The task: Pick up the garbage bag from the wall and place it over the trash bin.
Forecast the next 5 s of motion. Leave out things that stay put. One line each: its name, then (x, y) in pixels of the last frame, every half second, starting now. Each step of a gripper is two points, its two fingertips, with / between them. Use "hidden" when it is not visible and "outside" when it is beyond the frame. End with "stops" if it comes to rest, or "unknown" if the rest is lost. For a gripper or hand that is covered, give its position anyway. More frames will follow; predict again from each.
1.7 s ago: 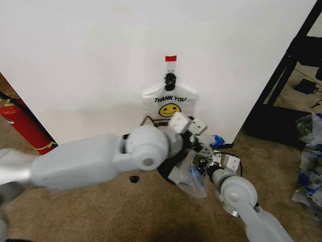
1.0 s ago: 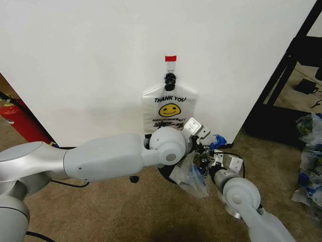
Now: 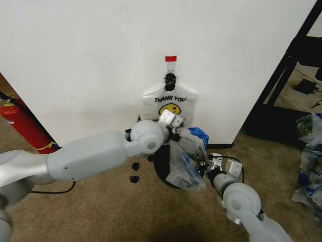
translucent smiley garbage bag: (187, 159) (179, 155) (177, 154) (178, 154) (179, 153) (179, 151) (181, 152) stops
red trash bin with black rim: (179, 164) (177, 162) (178, 159) (181, 156) (182, 154) stops
robot's left gripper: (176, 132)/(176, 132) (157, 133)/(157, 133) (143, 137)/(143, 137) (143, 154)/(144, 154) (136, 147)/(142, 151) (128, 139)/(144, 143) (143, 132)/(161, 133) (180, 130)/(199, 146) (165, 143)/(179, 156) (168, 151)/(174, 156) (170, 155)/(170, 155)
robot's right gripper: (199, 159)/(199, 159) (197, 155)/(197, 155) (202, 148)/(201, 148) (203, 146)/(203, 146) (203, 148)/(203, 148) (203, 149)/(203, 149) (205, 150)/(205, 150) (205, 151)/(205, 151) (203, 152)/(202, 152) (203, 151)/(203, 151) (204, 150)/(204, 150)

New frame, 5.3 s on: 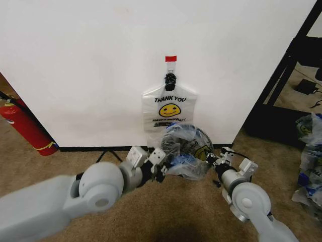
red trash bin with black rim: (186, 152) (185, 153) (183, 153) (186, 152) (189, 150) (190, 150) (188, 151) (186, 153) (182, 155) stops
robot's left gripper: (170, 167)/(170, 167) (167, 176)/(167, 176) (161, 178)/(161, 178) (154, 180)/(160, 185) (151, 152)/(167, 162) (177, 141)/(183, 144) (185, 154)/(185, 154) (187, 152)/(187, 152) (182, 154)/(182, 154) (180, 156)/(180, 156) (178, 154)/(178, 154)
robot's right gripper: (207, 149)/(207, 149) (204, 149)/(204, 148) (204, 149)/(204, 149) (207, 151)/(207, 151) (212, 148)/(212, 148) (211, 148)/(211, 148) (212, 148)/(211, 148) (207, 148)/(207, 148) (202, 149)/(202, 149) (199, 149)/(199, 149) (204, 150)/(204, 150)

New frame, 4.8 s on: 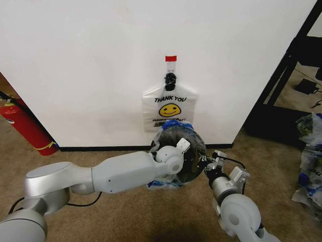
translucent smiley garbage bag: (178, 155) (180, 155) (185, 154) (186, 152) (187, 152) (186, 153) (186, 155) (186, 156) (190, 154) (195, 153) (194, 154)
red trash bin with black rim: (179, 156) (183, 155) (187, 154) (191, 153) (192, 153) (191, 153) (190, 153) (189, 154) (194, 153) (198, 152) (198, 152)
robot's left gripper: (180, 156)/(180, 156) (176, 153)/(177, 154) (185, 136)/(197, 142) (154, 128)/(173, 134) (159, 136)/(170, 139) (164, 136)/(165, 136) (161, 139)/(161, 139) (161, 140)/(161, 140) (150, 135)/(159, 136) (144, 162)/(161, 162) (155, 164)/(173, 175)
robot's right gripper: (199, 150)/(199, 150) (206, 150)/(206, 150) (208, 151)/(208, 151) (212, 150)/(212, 150) (212, 150)/(212, 150) (212, 150)/(211, 150) (210, 151)/(210, 151) (211, 153)/(211, 153) (214, 154)/(214, 154) (219, 154)/(219, 154) (219, 156)/(219, 156)

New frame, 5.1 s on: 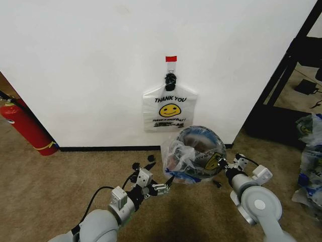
translucent smiley garbage bag: (194, 155) (191, 155) (191, 154) (189, 154) (185, 155) (184, 155) (188, 154) (186, 156) (185, 157) (183, 158) (182, 159)
red trash bin with black rim: (197, 153) (194, 153) (194, 152) (192, 152) (189, 154) (189, 155) (192, 154) (190, 155) (189, 156) (187, 157) (186, 158)
robot's left gripper: (155, 164)/(173, 175) (159, 170)/(172, 176) (163, 173)/(166, 174) (164, 173)/(164, 173) (163, 169)/(163, 169) (157, 172)/(158, 173) (139, 159)/(152, 163) (178, 151)/(185, 156) (186, 157)/(186, 157) (192, 164)/(192, 164) (190, 163)/(190, 163)
robot's right gripper: (218, 156)/(218, 156) (216, 156)/(216, 156) (216, 155)/(216, 155) (213, 155)/(213, 155) (207, 158)/(207, 158) (209, 158)/(209, 158) (212, 156)/(212, 156) (210, 157)/(210, 157) (211, 157)/(211, 157) (208, 157)/(208, 157) (206, 158)/(206, 158)

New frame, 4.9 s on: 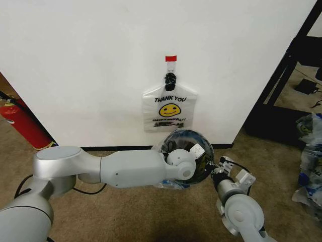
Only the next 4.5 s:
translucent smiley garbage bag: (183, 159) (180, 160) (184, 158) (181, 159) (176, 161) (174, 165) (171, 167) (167, 167) stops
red trash bin with black rim: (186, 158) (183, 159) (188, 157) (185, 159) (180, 162) (178, 167) (174, 170) (171, 170) stops
robot's left gripper: (190, 162)/(190, 162) (189, 164)/(189, 164) (202, 162)/(202, 162) (176, 127)/(177, 128) (123, 140)/(134, 141) (112, 149)/(132, 150) (118, 151)/(138, 152) (120, 153)/(141, 155) (109, 151)/(130, 151) (87, 165)/(110, 164)
robot's right gripper: (207, 157)/(207, 157) (204, 159)/(204, 159) (209, 158)/(209, 158) (213, 159)/(213, 159) (199, 163)/(199, 163) (195, 175)/(194, 175) (197, 175)/(196, 173) (200, 174)/(192, 165) (230, 156)/(212, 148) (263, 163)/(234, 162)

